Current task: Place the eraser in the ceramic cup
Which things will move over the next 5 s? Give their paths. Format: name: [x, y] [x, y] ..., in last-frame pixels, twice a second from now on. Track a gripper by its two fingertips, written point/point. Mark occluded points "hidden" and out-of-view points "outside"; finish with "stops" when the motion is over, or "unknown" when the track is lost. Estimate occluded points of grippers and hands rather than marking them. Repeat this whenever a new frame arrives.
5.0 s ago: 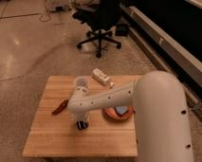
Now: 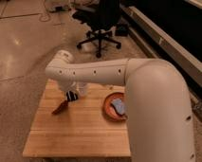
black and white striped eraser: [72, 96] [72, 94] [72, 93] [73, 91] [73, 90] [73, 88] [73, 87] [73, 85] [74, 84] [75, 83] [74, 84]
robot's right gripper: [76, 95]/[64, 97] [78, 93]/[66, 95] [76, 90]/[65, 92] [80, 89]/[69, 91] [77, 89]/[66, 91] [74, 89]/[63, 90] [75, 85]/[64, 87] [77, 87]/[66, 89] [77, 85]/[66, 86] stops

